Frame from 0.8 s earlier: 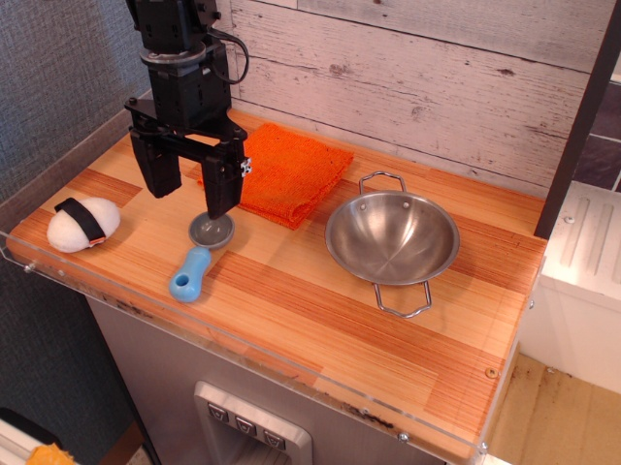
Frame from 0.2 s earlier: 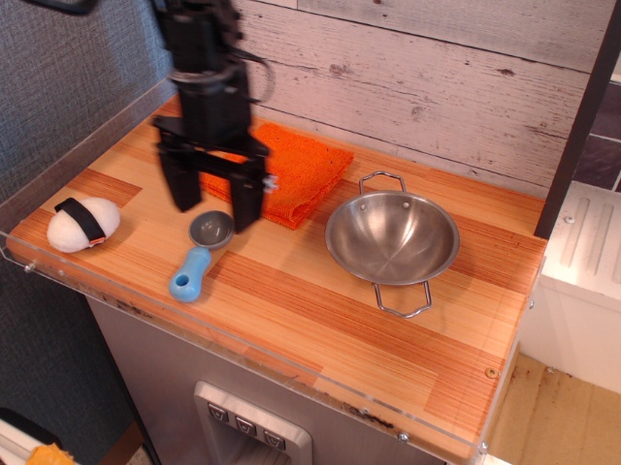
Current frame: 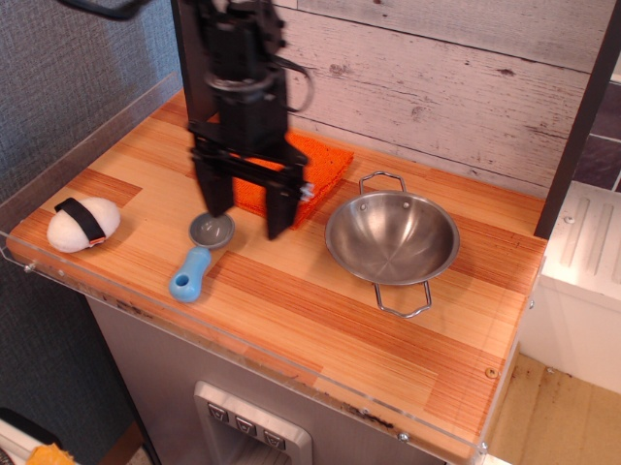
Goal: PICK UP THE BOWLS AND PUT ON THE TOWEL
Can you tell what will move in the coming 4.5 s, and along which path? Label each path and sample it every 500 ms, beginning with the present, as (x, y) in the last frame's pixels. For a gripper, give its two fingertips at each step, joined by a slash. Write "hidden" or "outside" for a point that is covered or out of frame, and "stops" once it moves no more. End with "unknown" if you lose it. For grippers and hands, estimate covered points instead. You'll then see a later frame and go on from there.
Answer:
steel bowl with two handles: (392, 239) (392, 239) (389, 241) (393, 250) (401, 255) (314, 176) (256, 128) (261, 139) (267, 150) (264, 155)
black robot gripper: (219, 212)/(276, 235) (278, 227)/(341, 247) (299, 244)/(352, 261) (323, 253)/(346, 262) (335, 247)/(348, 253) (252, 178)/(265, 183) (197, 139)/(211, 141) (202, 147)/(221, 148) (207, 155)/(232, 154) (199, 155)/(249, 153)

